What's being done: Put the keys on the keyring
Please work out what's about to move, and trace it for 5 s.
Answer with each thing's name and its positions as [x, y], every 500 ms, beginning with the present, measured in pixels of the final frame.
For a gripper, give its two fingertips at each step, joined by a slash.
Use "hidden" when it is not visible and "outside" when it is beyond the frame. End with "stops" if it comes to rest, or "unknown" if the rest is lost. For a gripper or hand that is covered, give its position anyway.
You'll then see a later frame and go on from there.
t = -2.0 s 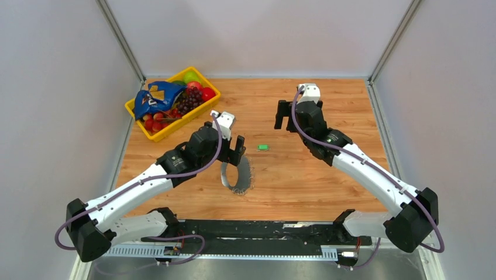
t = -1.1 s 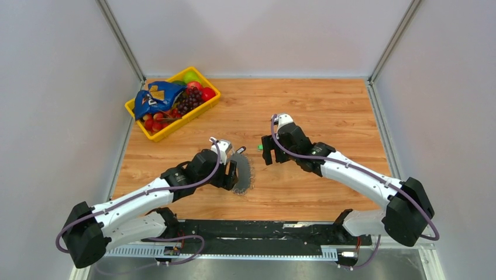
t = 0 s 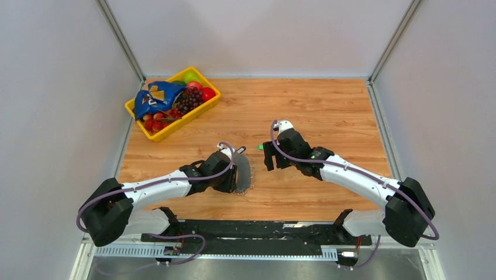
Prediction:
large metal keyring with small rings: [237, 173] [237, 173] [239, 173] [241, 166] [237, 175] [241, 180] [242, 191] [244, 191] [246, 190] [243, 195] [241, 195]
robot's left gripper: [230, 185]/[237, 187] [232, 187]/[236, 188] [234, 188]/[234, 188] [235, 173]/[235, 173] [235, 167]/[235, 167] [238, 171]/[238, 171] [240, 175]/[240, 175] stops
robot's right gripper: [265, 162]/[282, 157] [266, 162]/[282, 157] [265, 163]/[282, 158] [263, 163]/[280, 157] [255, 173]/[268, 162] [249, 182]/[256, 168] [246, 185]/[250, 171] [245, 183]/[248, 172] [248, 179]/[251, 169] [244, 187]/[247, 177] [242, 191]/[244, 181]

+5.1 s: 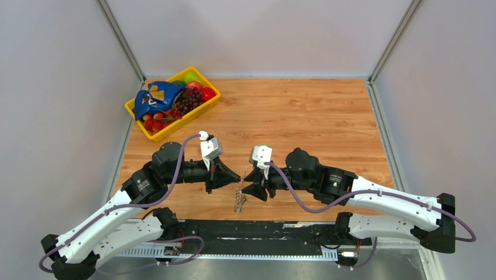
large metal keyring with small rings: [240, 195] [243, 196] [244, 201] [242, 196] [239, 190] [251, 198] stops
robot's left gripper: [241, 178]/[241, 178] [241, 183]/[241, 183] [241, 184]/[241, 184] [241, 184]/[241, 184] [237, 170]/[241, 187] [233, 167]/[240, 183] [241, 177]/[244, 187] [246, 182]/[246, 188] [247, 185]/[247, 187] stops
robot's right gripper: [242, 191]/[244, 181] [243, 190]/[244, 181] [241, 192]/[242, 186] [242, 188]/[242, 188] [242, 178]/[242, 178] [252, 191]/[252, 191] stops

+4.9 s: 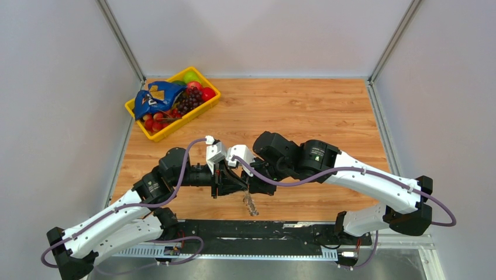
large metal keyring with small rings: [249, 200] [247, 202] [246, 200] [242, 197] [237, 192] [238, 191] [235, 192] [232, 192] [236, 193] [238, 202] [232, 204]
robot's left gripper: [248, 185]/[249, 188] [249, 188]/[249, 188] [247, 185]/[247, 185] [241, 181]/[241, 181] [236, 174]/[236, 174] [232, 173]/[232, 173] [230, 173]/[230, 173] [229, 174]/[229, 174] [227, 175]/[228, 186] [232, 179]/[233, 192] [233, 181]/[233, 191]
robot's right gripper: [250, 191]/[250, 191] [251, 191]/[251, 191] [248, 189]/[248, 188] [252, 190]/[254, 176] [249, 191]/[250, 176] [239, 188]/[239, 176] [235, 183]/[235, 177] [233, 180]/[233, 180] [236, 182]/[236, 182] [233, 190]/[233, 190] [234, 191]/[234, 191]

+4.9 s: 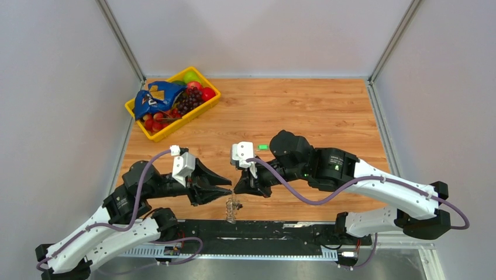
large metal keyring with small rings: [232, 204] [233, 204] [230, 204] [231, 204] [234, 203] [235, 202] [232, 200] [231, 201] [230, 184] stops
robot's left gripper: [232, 181]/[233, 191] [232, 182]/[233, 192] [233, 184]/[234, 192] [233, 185]/[234, 192] [233, 187]/[233, 190] [232, 189]/[232, 189] [232, 186]/[232, 186] [229, 190]/[229, 190] [228, 174]/[228, 174] stops
robot's right gripper: [234, 191]/[234, 191] [233, 193]/[233, 193] [234, 193]/[234, 193] [234, 193]/[234, 193] [233, 192]/[233, 192] [233, 192]/[233, 192] [246, 191]/[247, 176] [251, 184]/[257, 168] [251, 170]/[262, 154] [259, 148]/[273, 138] [268, 143]/[279, 142]

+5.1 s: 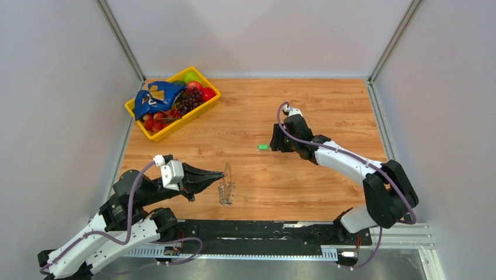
large metal keyring with small rings: [226, 186] [224, 186] [225, 187] [225, 189] [225, 188] [226, 188] [227, 192] [230, 197] [229, 196] [227, 189] [226, 186]
key with green tag: [263, 147] [263, 147] [263, 147] [264, 145] [267, 146] [269, 152] [258, 165] [245, 190] [238, 192] [230, 184] [227, 180]
robot's left gripper: [224, 173]/[224, 173] [223, 174]/[223, 174] [223, 174]/[223, 174] [223, 174]/[223, 174] [223, 174]/[223, 174] [224, 174]/[224, 174] [226, 179]/[226, 179] [229, 185]/[229, 185] [229, 185]/[229, 185] [226, 176]/[226, 176] [223, 172]/[223, 172]
robot's right gripper: [270, 145]/[281, 145] [267, 146]/[274, 147] [267, 146]/[271, 148] [267, 147]/[268, 148] [269, 150]/[269, 150] [269, 148]/[269, 148] [257, 158]/[257, 158] [242, 184]/[242, 184] [236, 189]/[236, 189] [229, 178]/[229, 178] [225, 173]/[225, 173]

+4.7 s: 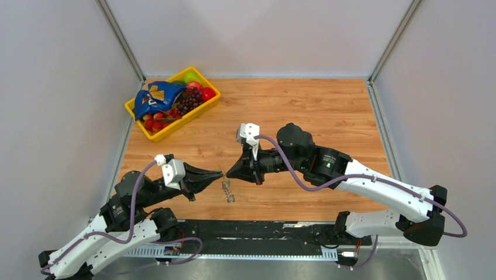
large metal keyring with small rings: [226, 186] [225, 186] [224, 186] [223, 186] [221, 187] [220, 189] [219, 192] [219, 194] [221, 200] [223, 206] [222, 205]
key with green tag: [228, 182] [226, 179] [224, 178] [223, 179] [222, 182] [223, 185] [222, 189] [222, 192] [224, 198] [227, 204] [226, 203]
robot's left gripper: [223, 172]/[223, 172] [223, 172]/[223, 172] [221, 172]/[221, 172] [220, 172]/[220, 172] [217, 174]/[217, 174] [216, 178]/[216, 178] [214, 181]/[214, 181] [214, 182]/[214, 182] [218, 189]/[218, 189] stops
robot's right gripper: [227, 175]/[227, 175] [223, 171]/[223, 171] [223, 171]/[223, 171] [222, 171]/[222, 171] [221, 171]/[221, 171] [220, 174]/[220, 173] [223, 178]/[225, 170] [229, 185]/[229, 172] [227, 187]/[226, 177] [228, 190]/[227, 181] [225, 195]/[224, 187]

